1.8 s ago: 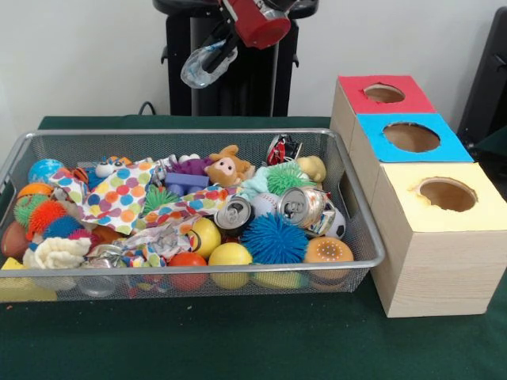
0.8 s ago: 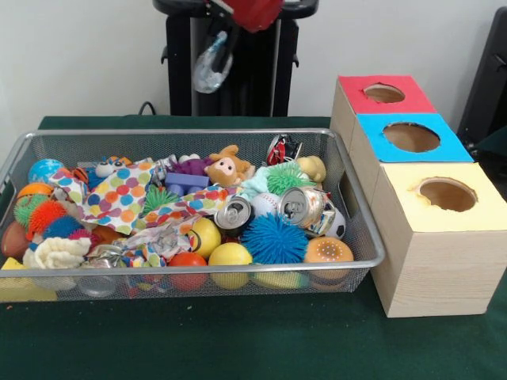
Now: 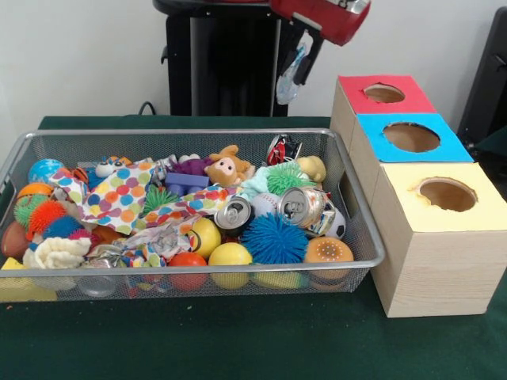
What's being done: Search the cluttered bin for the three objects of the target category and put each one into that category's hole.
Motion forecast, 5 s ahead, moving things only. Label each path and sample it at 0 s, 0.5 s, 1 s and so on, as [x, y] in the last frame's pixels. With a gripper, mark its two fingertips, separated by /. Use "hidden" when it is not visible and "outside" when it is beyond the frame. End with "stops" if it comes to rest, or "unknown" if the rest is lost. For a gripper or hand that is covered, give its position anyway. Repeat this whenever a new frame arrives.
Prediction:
crushed clear plastic bottle: [292, 74] [306, 70] [321, 65] [350, 60] [371, 59] [386, 61] [397, 69] [404, 81] [412, 91] [418, 100] [427, 110]
gripper: [287, 77]/[285, 76] [305, 76]/[303, 75] [317, 69]/[315, 68] [349, 65]/[347, 64] [374, 65]/[372, 64] [390, 66]/[388, 65] [402, 76]/[400, 75] [408, 89]/[407, 88] [419, 103]/[417, 102] [425, 106]/[423, 105] [435, 116]/[433, 115]

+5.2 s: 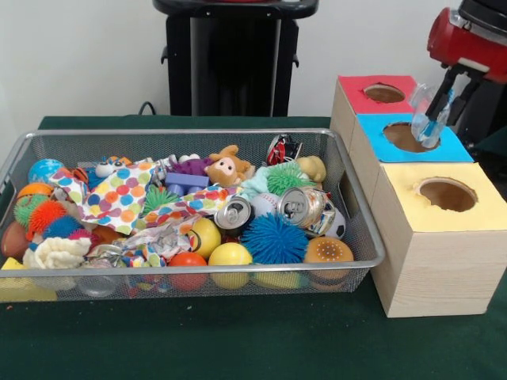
crushed clear plastic bottle: [431, 115] [427, 117] [417, 118] hidden hidden hidden hidden hidden hidden hidden hidden
gripper: [438, 120]/[436, 119] [436, 123]/[434, 122] [425, 125]/[423, 124] [424, 125]/[418, 123] [433, 127]/[403, 116] [436, 133]/[406, 123] [425, 159]/[393, 150] [386, 167]/[354, 158] [391, 160]/[359, 152] [376, 173]/[344, 166] [346, 179]/[315, 173]

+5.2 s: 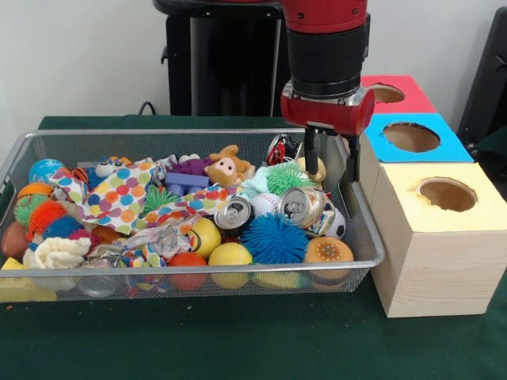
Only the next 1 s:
gripper: [343, 179]/[313, 174] [357, 176]/[327, 172] [347, 162]/[318, 161]

